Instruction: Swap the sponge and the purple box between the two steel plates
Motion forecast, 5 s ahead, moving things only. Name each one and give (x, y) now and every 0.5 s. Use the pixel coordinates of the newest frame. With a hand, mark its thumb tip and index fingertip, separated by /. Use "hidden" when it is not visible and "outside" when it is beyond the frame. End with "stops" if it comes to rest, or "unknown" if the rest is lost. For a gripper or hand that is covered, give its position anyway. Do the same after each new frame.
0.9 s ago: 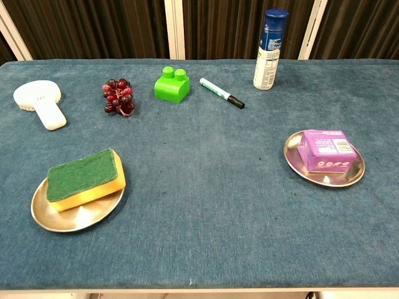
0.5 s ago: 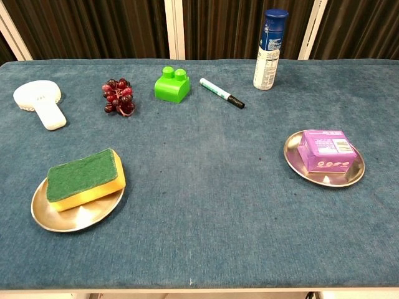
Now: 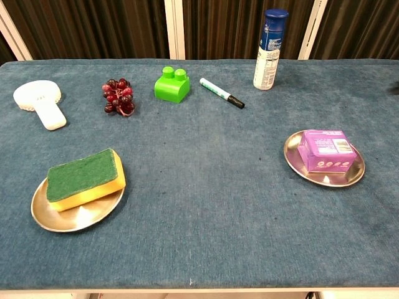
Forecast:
purple box: (327, 151) (327, 151) (321, 147) (280, 122) (217, 135) (204, 137) stops
green and yellow sponge: (86, 179) (86, 179) (86, 179) (86, 179) (86, 179) (86, 179) (86, 179) (84, 178) (102, 169) (187, 175) (230, 195)
left robot hand: outside outside outside outside outside outside (72, 207)/(92, 155) (79, 196)/(92, 156) (103, 182)/(112, 149) (188, 190)/(195, 153) (255, 229)/(279, 151)
right robot hand: outside (345, 168)/(315, 125) (333, 161)/(312, 127) (291, 138)/(272, 96) (232, 153)/(204, 99) (314, 138)/(281, 58) outside outside outside outside outside

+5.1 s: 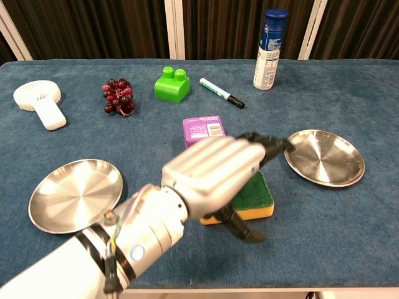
purple box: (204, 137) (204, 137) (197, 133) (177, 123) (101, 162) (77, 177) stops
green and yellow sponge: (234, 197) (234, 197) (234, 197) (234, 197) (234, 197) (234, 197) (234, 197) (234, 197) (236, 181) (334, 134) (329, 149)
left robot hand: (265, 237)/(293, 149) (224, 151)/(226, 86) (209, 149)/(208, 101) (187, 140)/(189, 96) (111, 180)/(121, 138) (71, 206)/(101, 131) outside outside outside outside outside
right robot hand: outside outside outside outside outside outside (345, 216)/(279, 133) (261, 220)/(212, 156) (252, 200)/(229, 158) (347, 151)/(329, 115) (347, 181)/(314, 116)

